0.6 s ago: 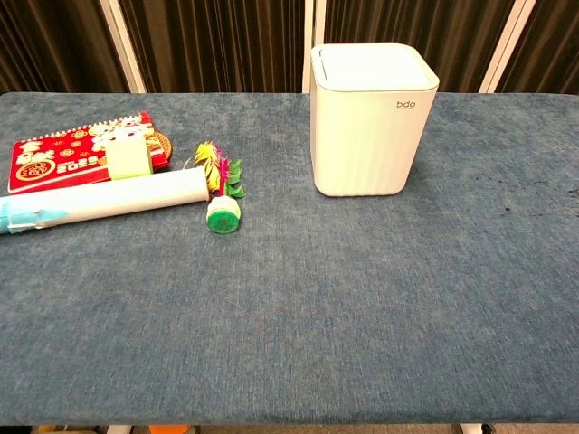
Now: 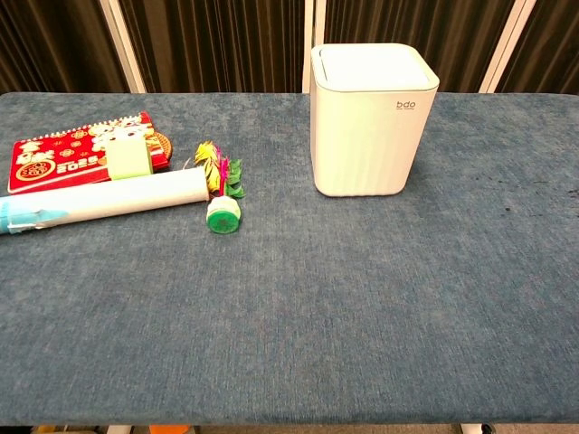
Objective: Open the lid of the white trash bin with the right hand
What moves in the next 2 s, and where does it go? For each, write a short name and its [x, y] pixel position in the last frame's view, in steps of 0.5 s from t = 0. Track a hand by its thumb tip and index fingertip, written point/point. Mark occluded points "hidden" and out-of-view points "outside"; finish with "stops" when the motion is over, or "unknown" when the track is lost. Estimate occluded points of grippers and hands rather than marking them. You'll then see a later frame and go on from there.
white trash bin lid: [372, 65] [372, 65] [366, 66] [375, 32] [365, 29]
right robot hand: outside [480, 92]/[427, 38] [406, 113]/[365, 74] [473, 68]/[424, 22] outside

